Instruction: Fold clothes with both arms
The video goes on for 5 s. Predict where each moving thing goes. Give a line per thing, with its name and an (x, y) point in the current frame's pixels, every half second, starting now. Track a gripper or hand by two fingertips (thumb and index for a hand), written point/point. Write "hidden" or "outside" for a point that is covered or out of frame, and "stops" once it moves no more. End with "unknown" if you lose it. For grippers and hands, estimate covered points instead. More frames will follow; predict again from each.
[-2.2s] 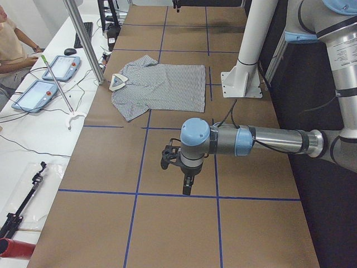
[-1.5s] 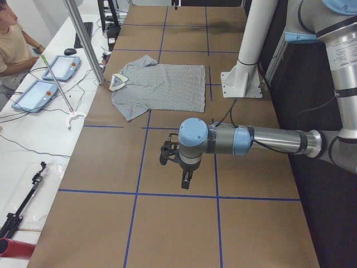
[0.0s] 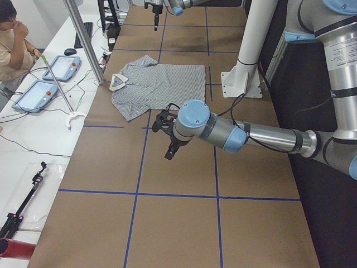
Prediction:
human hand on the left: (19, 25)/(20, 22) (20, 26)/(19, 23) (25, 30)/(25, 28) (34, 51)/(36, 51) (36, 57)/(39, 57) (36, 56)/(39, 57) (36, 56)/(39, 56) (36, 57)/(39, 57) (35, 58)/(38, 58) (39, 57)/(42, 56) (47, 53)/(52, 51)
robot's right gripper: (156, 33)/(156, 30) (148, 51)/(150, 48) (143, 55)/(146, 52) (144, 57)/(146, 54) (146, 58)/(148, 55) (147, 56)/(147, 56) (145, 57)/(145, 57) (145, 57)/(145, 56) (144, 58)/(147, 54) (145, 58)/(146, 56) (144, 57)/(145, 57)

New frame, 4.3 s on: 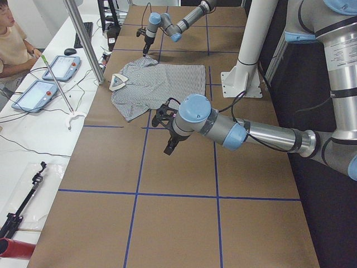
human hand on the left: (35, 58)/(37, 59) (43, 55)/(47, 53) (52, 52)/(57, 48) (60, 49)/(67, 43) (63, 53)/(70, 50) (63, 53)/(70, 51) (55, 53)/(61, 51) (38, 53)/(42, 53) (36, 57)/(40, 58) (35, 60)/(39, 60) (35, 60)/(38, 60)
robot's left gripper: (168, 150)/(178, 133) (168, 150)/(178, 132) (168, 150)/(178, 132) (168, 149)/(178, 132) (167, 149)/(177, 132) (157, 144)/(166, 127) (136, 131)/(143, 115) (127, 122)/(130, 109) (123, 120)/(126, 109) (125, 123)/(127, 115) (128, 123)/(131, 117)
robot's right gripper: (145, 58)/(147, 55) (145, 57)/(145, 57) (142, 57)/(142, 57) (139, 65)/(139, 65) (138, 68)/(138, 68) (135, 70)/(137, 67) (133, 59)/(136, 54) (138, 38)/(139, 34) (147, 27)/(147, 25) stops

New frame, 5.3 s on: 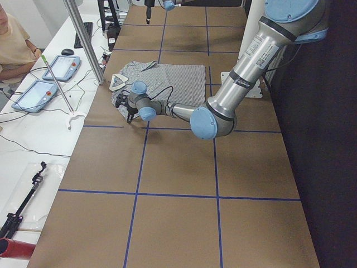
human hand on the left: (35, 61)/(38, 60) (28, 49)/(32, 49) (18, 48)/(22, 52) (16, 48)/(20, 52) (13, 48)/(18, 52) (13, 47)/(17, 53) (13, 47)/(18, 53) (13, 47)/(18, 52) (12, 45)/(17, 50) (11, 44)/(17, 47) (12, 42)/(17, 46)
human hand on the right: (37, 55)/(40, 56) (33, 45)/(32, 49) (19, 30)/(15, 25) (12, 27)/(9, 22) (5, 25)/(3, 20) (2, 24)/(0, 19) (2, 23)/(0, 18) (3, 24)/(1, 19) (8, 32)/(5, 28) (13, 41)/(9, 37) (16, 44)/(12, 40)
robot's left gripper: (129, 123)/(131, 117) (129, 115)/(129, 115) (132, 99)/(132, 99) (136, 95)/(136, 94) (131, 95)/(132, 94) (137, 93)/(138, 85) (148, 92)/(150, 83) (149, 93)/(150, 84) (148, 95)/(150, 85) stops
robot's right gripper: (148, 26)/(148, 24) (148, 26)/(148, 24) (149, 27)/(148, 25) (149, 29)/(149, 26) (149, 30)/(149, 27) (151, 40)/(151, 36) (173, 59)/(177, 55) (196, 63)/(201, 60) (201, 67)/(205, 63) (201, 69)/(205, 65) (201, 69)/(204, 66)

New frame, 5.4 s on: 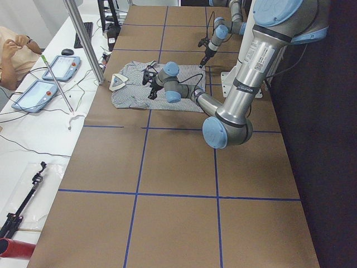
human hand on the right: (17, 43)/(14, 40) (12, 36)/(9, 33) (7, 29)/(4, 26) (3, 23)/(0, 19) (2, 16)/(0, 11) (1, 12)/(0, 8) (1, 11)/(0, 7) (1, 11)/(0, 7) (3, 16)/(2, 12) (9, 30)/(7, 25) (15, 43)/(12, 39)
robot's left gripper: (149, 98)/(151, 88) (149, 98)/(150, 88) (156, 99)/(157, 89) (186, 105)/(184, 95) (204, 110)/(201, 101) (205, 114)/(202, 106) (203, 113)/(201, 108) (203, 109)/(203, 109) (204, 103)/(204, 103) (214, 95)/(214, 95) (198, 88)/(197, 88)
robot's right gripper: (200, 69)/(204, 66) (201, 69)/(203, 67) (202, 66)/(202, 66) (202, 64)/(202, 64) (202, 64)/(202, 64) (203, 64)/(203, 64) (203, 64)/(203, 64) (203, 64)/(203, 64) (205, 63)/(205, 63) (212, 54)/(212, 54) (198, 53)/(198, 53)

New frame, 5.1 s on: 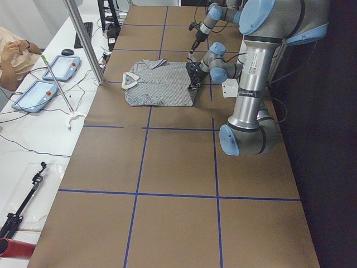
striped polo shirt: (162, 84) (157, 83) (153, 83) (149, 83) (149, 83) (149, 83) (149, 83) (149, 83) (149, 83) (149, 83) (159, 78)
robot's left gripper: (189, 88)/(189, 88) (155, 93)/(155, 93) (138, 96)/(138, 96) (135, 101)/(135, 101) (133, 101)/(133, 99) (132, 93)/(132, 89) (133, 91)/(132, 87) (133, 92)/(132, 88) (132, 92)/(132, 88) (132, 95)/(132, 90) (133, 96)/(132, 92)
robot's right gripper: (190, 54)/(190, 54) (161, 52)/(161, 52) (145, 54)/(145, 54) (143, 57)/(143, 57) (141, 59)/(142, 58) (143, 58)/(145, 56) (162, 58)/(165, 55) (167, 63)/(171, 60) (169, 63)/(171, 61) (171, 62)/(171, 62) (179, 57)/(179, 57)

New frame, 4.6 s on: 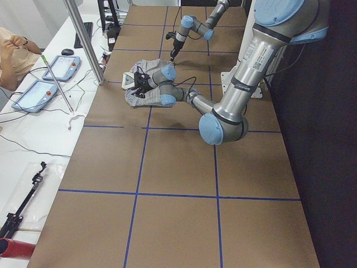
striped polo shirt: (149, 83) (160, 77) (171, 74) (181, 72) (186, 71) (186, 71) (185, 72) (177, 79) (168, 86) (161, 91) (160, 92)
robot's left gripper: (132, 95)/(132, 91) (133, 96)/(132, 91) (133, 95)/(133, 91) (149, 83)/(149, 78) (180, 93)/(177, 87) (186, 97)/(183, 90) (184, 98)/(182, 95) (171, 99)/(171, 98) (137, 95)/(137, 95) (119, 94)/(119, 91) (129, 100)/(128, 94)
robot's right gripper: (172, 62)/(172, 62) (181, 56)/(181, 56) (208, 53)/(208, 53) (218, 53)/(219, 51) (193, 42)/(197, 41) (187, 41)/(191, 40) (187, 42)/(191, 41) (187, 43)/(191, 41) (186, 42)/(190, 41) (185, 44)/(189, 43) (176, 65)/(179, 61)

